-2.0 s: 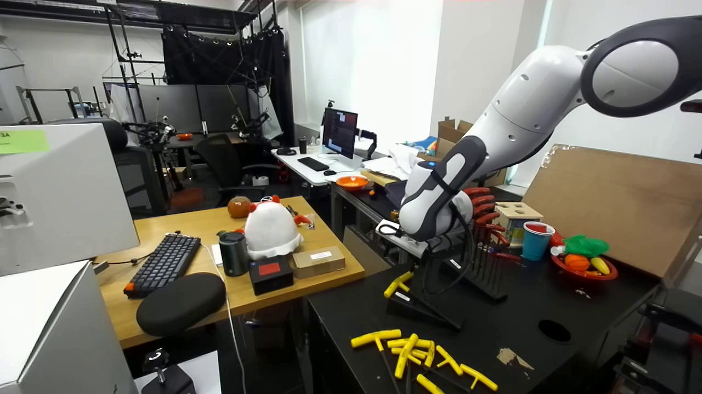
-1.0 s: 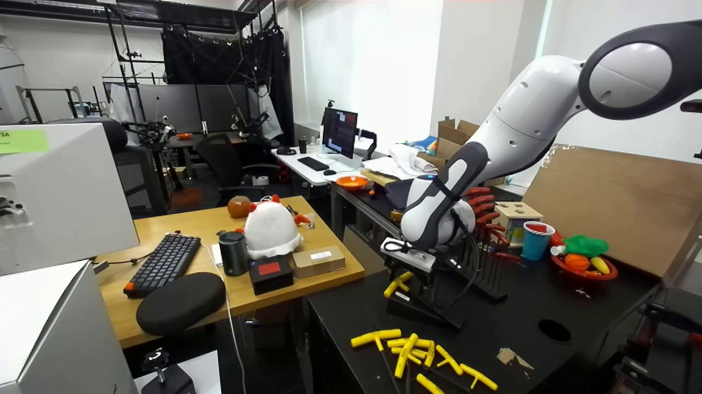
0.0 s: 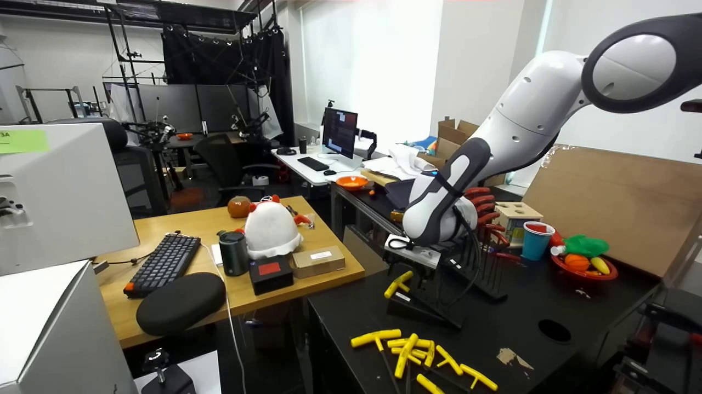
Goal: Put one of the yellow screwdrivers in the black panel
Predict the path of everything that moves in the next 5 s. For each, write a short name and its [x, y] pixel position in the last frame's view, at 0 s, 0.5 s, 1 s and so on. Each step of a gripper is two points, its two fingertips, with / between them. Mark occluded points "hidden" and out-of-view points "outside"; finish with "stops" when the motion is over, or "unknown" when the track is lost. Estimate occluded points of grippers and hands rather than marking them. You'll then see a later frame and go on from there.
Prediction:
gripper: [419, 285]/[391, 274] [415, 266]/[388, 255] [418, 279]/[390, 269] stops

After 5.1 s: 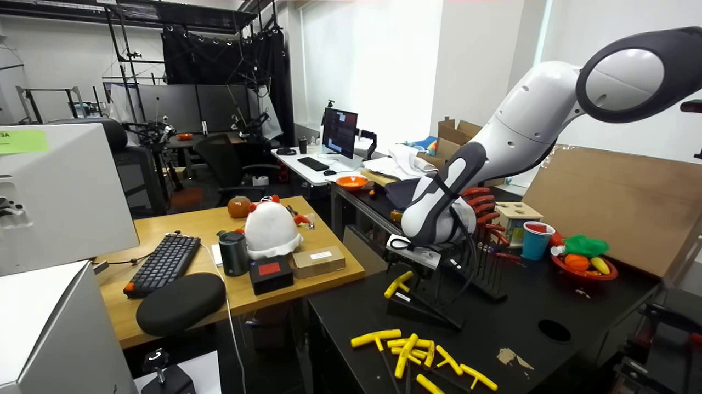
yellow T-handle screwdriver: [411, 294] [410, 292] [411, 290] [411, 290] [410, 288] [407, 283] [405, 274] [404, 265] [403, 258] stops
gripper: [416, 284]/[390, 272] [409, 283]/[395, 276] [404, 280]/[397, 277] [404, 280]/[397, 277] [403, 279]/[396, 276] [399, 273]/[392, 269] [395, 264]/[389, 260] [394, 252]/[388, 247] [394, 246]/[388, 241] [399, 242]/[393, 237] [399, 249]/[393, 242]

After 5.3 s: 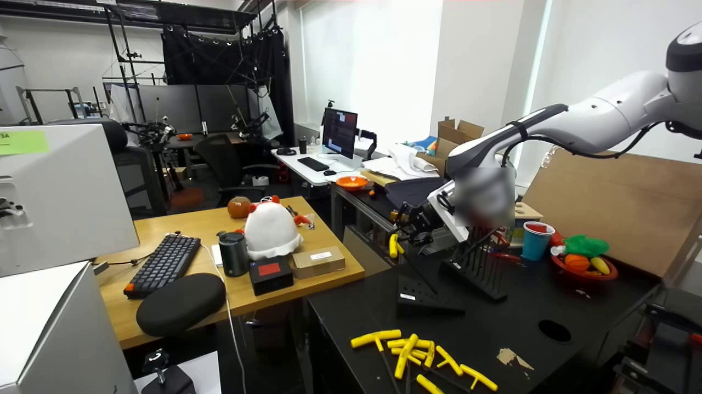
yellow T-handle screwdriver: [405, 256] [403, 253] [400, 254] [396, 246] [395, 236] [395, 229] [395, 232] [391, 241] [388, 246] stops
gripper: [396, 243]/[391, 237] [395, 239]/[391, 232] [392, 241]/[388, 234] [389, 231]/[386, 224] [389, 221]/[386, 213] [389, 214]/[386, 206] [389, 216]/[387, 208] [383, 233]/[380, 225] stops

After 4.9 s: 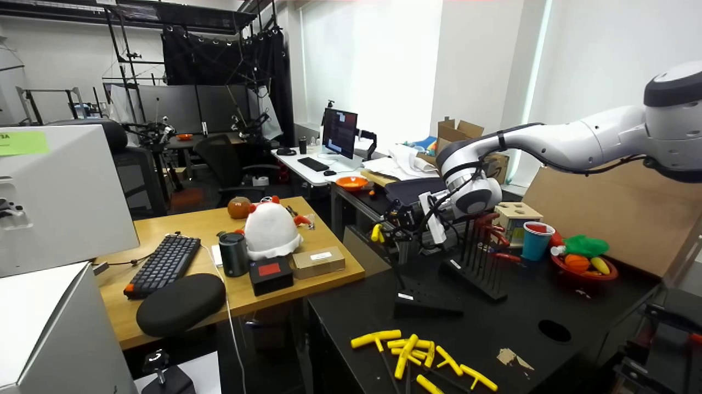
yellow T-handle screwdriver: [385, 247] [386, 246] [391, 244] [397, 245] [399, 242] [402, 242] [407, 244] [411, 248] stops
gripper: [379, 234]/[376, 227] [379, 234]/[376, 226] [385, 230]/[383, 223] [391, 231]/[389, 223] [392, 226]/[390, 218] [394, 223]/[394, 216] [404, 232]/[403, 224] [408, 231]/[408, 223] stops

